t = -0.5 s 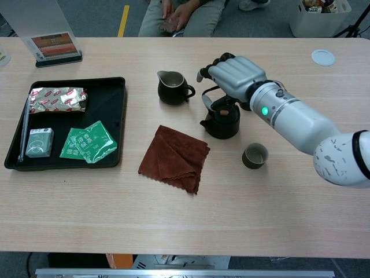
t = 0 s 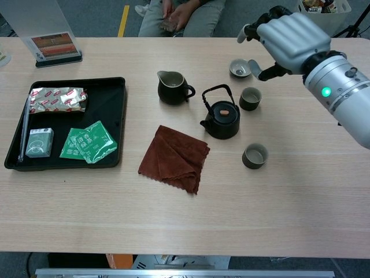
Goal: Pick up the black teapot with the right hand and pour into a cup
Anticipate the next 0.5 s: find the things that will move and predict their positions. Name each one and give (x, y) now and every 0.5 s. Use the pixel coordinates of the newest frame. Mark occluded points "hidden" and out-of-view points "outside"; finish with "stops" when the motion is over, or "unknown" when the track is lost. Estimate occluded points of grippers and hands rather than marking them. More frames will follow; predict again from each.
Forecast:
robot's right hand: (251, 55) (355, 56)

